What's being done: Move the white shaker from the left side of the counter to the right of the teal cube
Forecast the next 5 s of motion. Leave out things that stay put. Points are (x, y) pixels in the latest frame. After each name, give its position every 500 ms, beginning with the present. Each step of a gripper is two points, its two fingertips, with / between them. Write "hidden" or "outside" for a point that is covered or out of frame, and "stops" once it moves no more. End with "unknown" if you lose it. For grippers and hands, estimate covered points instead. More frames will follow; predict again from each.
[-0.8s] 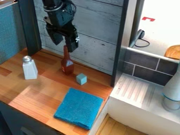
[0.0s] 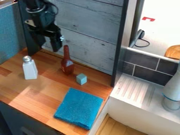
white shaker with silver cap: (30, 68) (30, 68) (30, 68) (30, 68) (30, 68) (35, 67) (64, 73) (85, 74) (90, 74) (93, 75) (93, 74)
black robot gripper: (40, 47)/(55, 52) (30, 53)/(46, 57) (20, 59)/(36, 62) (17, 60)/(34, 63) (22, 63)/(31, 65) (27, 61)/(37, 62) (56, 64)/(66, 67) (77, 64)/(86, 68) (83, 65)/(91, 70) (86, 67)/(94, 71) (86, 67)/(96, 71)

